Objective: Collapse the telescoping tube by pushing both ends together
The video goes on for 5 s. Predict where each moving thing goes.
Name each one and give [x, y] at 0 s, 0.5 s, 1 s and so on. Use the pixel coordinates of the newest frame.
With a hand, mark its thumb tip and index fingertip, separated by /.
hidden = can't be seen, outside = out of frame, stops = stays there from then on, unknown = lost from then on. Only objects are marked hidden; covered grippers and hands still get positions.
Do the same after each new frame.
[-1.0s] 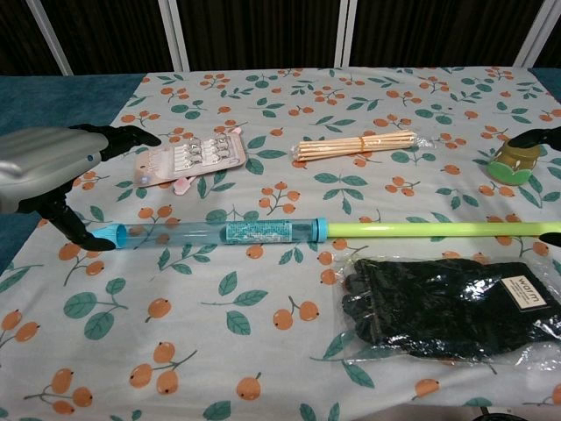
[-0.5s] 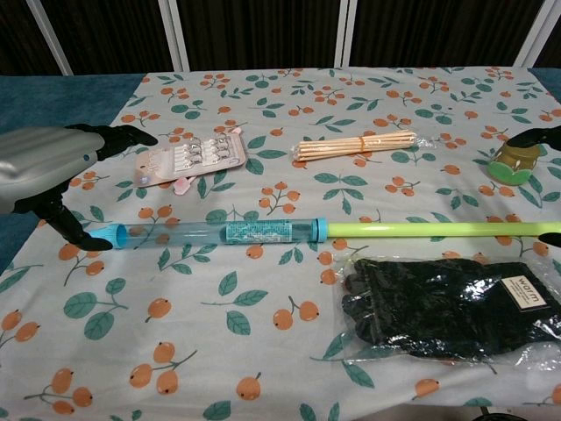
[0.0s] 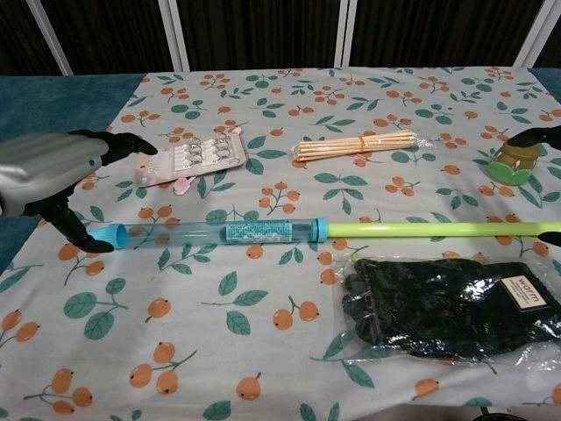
blue and green telescoping water squirter tube: [349, 231] [349, 231] [349, 230] [349, 230] [348, 230] [351, 225] [348, 221] [344, 219] [343, 217] stops
left robot hand: [113, 249]/[157, 153] [118, 254]/[146, 199] [127, 245]/[144, 215] [128, 243]/[141, 222] [126, 230]/[139, 210] [125, 220]/[138, 200] [121, 213]/[134, 193] [117, 210]/[130, 191] [115, 207]/[128, 188] stops
right robot hand: [537, 237]/[508, 143] [536, 235]/[508, 143] [537, 231]/[508, 143] [536, 230]/[507, 146] [520, 232]/[491, 166] [476, 231]/[456, 187] [469, 236]/[455, 202] [494, 235]/[483, 207] [511, 232]/[502, 206] [523, 232]/[516, 211] [529, 232]/[526, 217]

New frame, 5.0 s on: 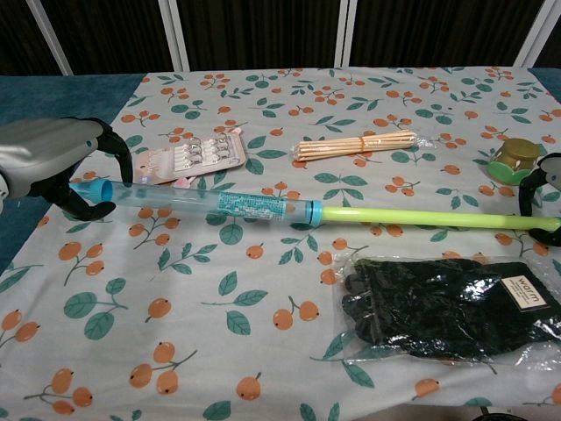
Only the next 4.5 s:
blue and green telescoping water squirter tube: [343, 214] [341, 210] [338, 204] [334, 201] [328, 199] [322, 202] [322, 205] [324, 211] [326, 224] [327, 229]
left robot hand: [115, 205]/[128, 186] [114, 204]/[127, 185] [118, 204]/[131, 184] [135, 205]/[147, 186] [150, 202]/[162, 183] [164, 205]/[175, 186] [178, 212]/[189, 192] [181, 218]/[195, 188] [161, 226]/[187, 144] [64, 224]/[100, 105]
right robot hand: [529, 232]/[526, 217] [529, 227]/[526, 213] [517, 220]/[514, 207] [493, 216]/[491, 202] [462, 216]/[459, 201] [435, 218]/[432, 203] [419, 218]/[417, 203] [420, 223]/[414, 199] [453, 235]/[425, 161] outside

